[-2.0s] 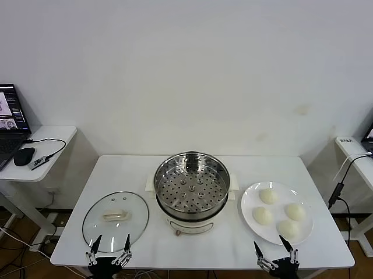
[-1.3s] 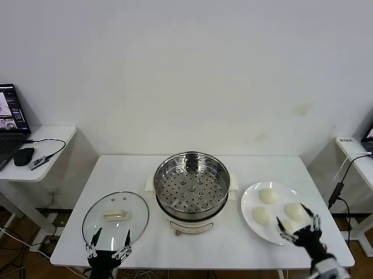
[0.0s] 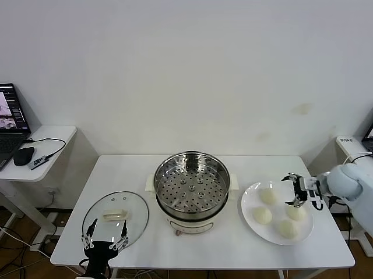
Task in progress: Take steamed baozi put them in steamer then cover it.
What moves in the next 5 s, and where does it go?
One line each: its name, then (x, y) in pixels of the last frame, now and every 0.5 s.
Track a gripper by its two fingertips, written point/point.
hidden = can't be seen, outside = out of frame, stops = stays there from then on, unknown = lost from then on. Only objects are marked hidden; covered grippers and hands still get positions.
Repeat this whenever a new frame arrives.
white baozi: (269, 196) (268, 195) (268, 195) (268, 195) (271, 179) (251, 151) (210, 156) (189, 164) (189, 168) stops
robot's left gripper: (98, 218)/(126, 220) (94, 217)/(123, 218) (92, 216)/(121, 217) (93, 217)/(121, 218) (97, 215)/(125, 217) (95, 213)/(123, 215) (91, 213)/(120, 214) (88, 211)/(117, 211) (87, 211)/(117, 212) (87, 211)/(117, 212) (87, 208)/(117, 210)
robot's right gripper: (282, 183)/(284, 204) (273, 186)/(277, 205) (269, 188)/(272, 205) (269, 189)/(271, 201) (272, 169)/(274, 182) (244, 143)/(249, 157) (203, 151)/(211, 164) (184, 162)/(196, 170) (183, 165)/(198, 173) (187, 157)/(205, 169) (228, 147)/(238, 168)

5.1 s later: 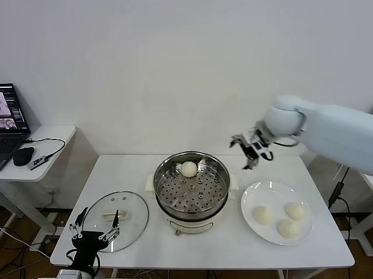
white baozi: (263, 216) (263, 216) (263, 216) (263, 216) (262, 214) (264, 202) (246, 179) (213, 162) (182, 175) (171, 184) (170, 184)
robot's left gripper: (88, 206)/(118, 209) (90, 204)/(120, 208) (90, 208)/(119, 211) (88, 209)/(117, 212) (88, 209)/(117, 212) (88, 208)/(118, 211) (89, 205)/(118, 209) (86, 200)/(115, 204) (82, 199)/(112, 202) stops
robot's right gripper: (238, 152)/(247, 173) (267, 181)/(273, 203) (269, 201)/(275, 222) (265, 204)/(270, 225) (260, 207)/(264, 224) (264, 197)/(267, 213) (250, 160)/(253, 177) (208, 155)/(210, 172) (179, 171)/(181, 188) (170, 178)/(172, 194) (172, 171)/(175, 192)

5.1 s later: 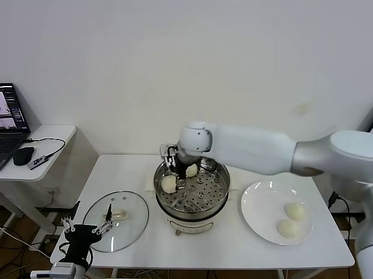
white baozi: (288, 228) (288, 228) (288, 228) (288, 228) (288, 228) (287, 228) (287, 222) (272, 204) (244, 181) (215, 166) (193, 186)
robot's left gripper: (81, 200)/(111, 203) (85, 200)/(116, 203) (90, 203)/(120, 207) (93, 206)/(122, 211) (90, 206)/(120, 210) (90, 207)/(119, 211) (90, 206)/(119, 210) (90, 203)/(120, 207) (89, 201)/(119, 205) (83, 202)/(112, 205) (77, 202)/(108, 205)
robot's right gripper: (175, 169)/(178, 190) (215, 161)/(223, 183) (267, 184)/(277, 207) (292, 212)/(301, 236) (287, 217)/(294, 240) (284, 218)/(290, 238) (285, 218)/(289, 234) (279, 192)/(283, 208) (255, 159)/(259, 176) (209, 160)/(216, 176) (185, 184)/(197, 197)

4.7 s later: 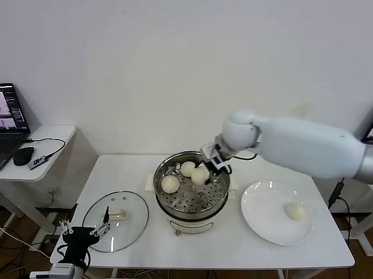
white baozi: (200, 176) (188, 193) (187, 199) stops
white baozi: (295, 212) (295, 212) (295, 212) (295, 212) (295, 212) (295, 212) (295, 212) (295, 212) (294, 210) (294, 207) (274, 194)
robot's left gripper: (79, 202)/(109, 205) (77, 202)/(107, 205) (77, 203)/(108, 205) (78, 202)/(108, 204) (83, 199)/(113, 202) (87, 198)/(117, 202) (85, 200)/(114, 204) stops
robot's right gripper: (195, 171)/(204, 186) (181, 189)/(194, 201) (180, 196)/(195, 207) (184, 183)/(203, 198) (216, 159)/(228, 179) (264, 170)/(271, 191) (288, 192)/(294, 214) (296, 200)/(301, 220) (292, 201)/(295, 219) (292, 203)/(294, 216) (284, 181)/(286, 194)

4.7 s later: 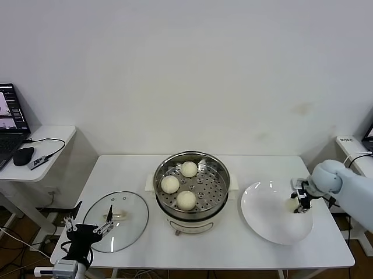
white baozi: (294, 205) (261, 188) (228, 171) (212, 170) (207, 181) stops
robot's left gripper: (83, 200)/(112, 204) (83, 196)/(112, 201) (82, 195)/(112, 200) (80, 195)/(110, 199) (80, 195)/(110, 199) (79, 195)/(109, 198) (80, 195)/(109, 198) (82, 199)/(112, 201) (77, 196)/(105, 204) (96, 202)/(106, 217) (109, 204)/(112, 219)
robot's right gripper: (292, 199)/(294, 212) (271, 165)/(273, 179) (227, 153)/(228, 167) (208, 170)/(209, 184) (206, 177)/(207, 192) (206, 165)/(208, 186) (208, 147)/(203, 169) (228, 129)/(211, 147) (273, 159)/(250, 167) (303, 196)/(277, 199) (320, 211)/(292, 213)

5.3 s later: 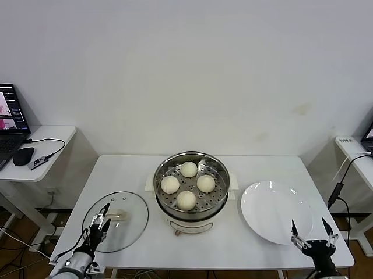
glass lid with cream handle: (115, 222) (115, 222) (115, 222) (114, 221) (111, 217) (122, 204) (134, 192) (150, 183) (175, 180) (187, 180) (190, 182)
robot's left gripper: (110, 203)/(112, 218) (111, 196)/(113, 210) (111, 191)/(115, 206) (112, 196)/(114, 203) (106, 196)/(107, 197) (90, 180)/(91, 182) (114, 162)/(115, 163) (150, 155)/(150, 157) (175, 152)/(175, 154) (189, 155)/(189, 157) (191, 157)/(191, 159)
robot's right gripper: (321, 217)/(293, 219) (321, 222)/(293, 223) (319, 225)/(291, 226) (318, 225)/(291, 226) (314, 224)/(286, 225) (307, 222)/(281, 224) (302, 221)/(276, 225) (296, 223)/(271, 228) (293, 226)/(268, 230) stops

